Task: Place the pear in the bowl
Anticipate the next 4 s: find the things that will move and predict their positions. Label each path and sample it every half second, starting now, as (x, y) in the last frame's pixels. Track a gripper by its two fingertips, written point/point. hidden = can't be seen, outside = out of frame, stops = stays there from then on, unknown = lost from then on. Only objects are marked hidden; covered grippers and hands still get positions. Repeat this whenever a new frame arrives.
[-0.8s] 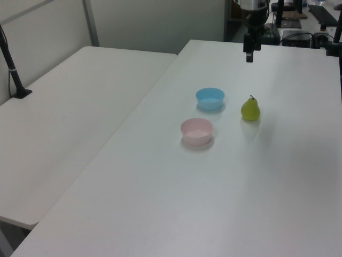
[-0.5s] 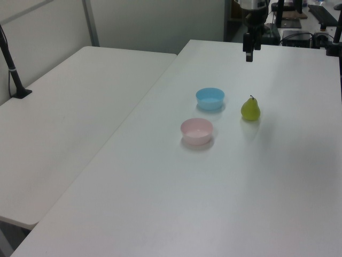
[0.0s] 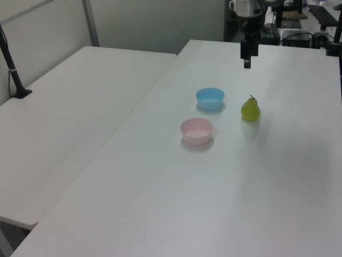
green pear: (251, 110) (251, 110) (251, 110) (251, 110) (250, 111) (241, 89) (213, 98) (194, 122) (193, 128)
gripper: (255, 56)/(248, 67) (246, 80)/(240, 92) (248, 97)/(247, 111) (251, 102)/(251, 116) (251, 105)/(251, 116) (243, 85)/(242, 96) (216, 91)/(213, 100) (198, 117)/(193, 128) (200, 119)/(193, 133)

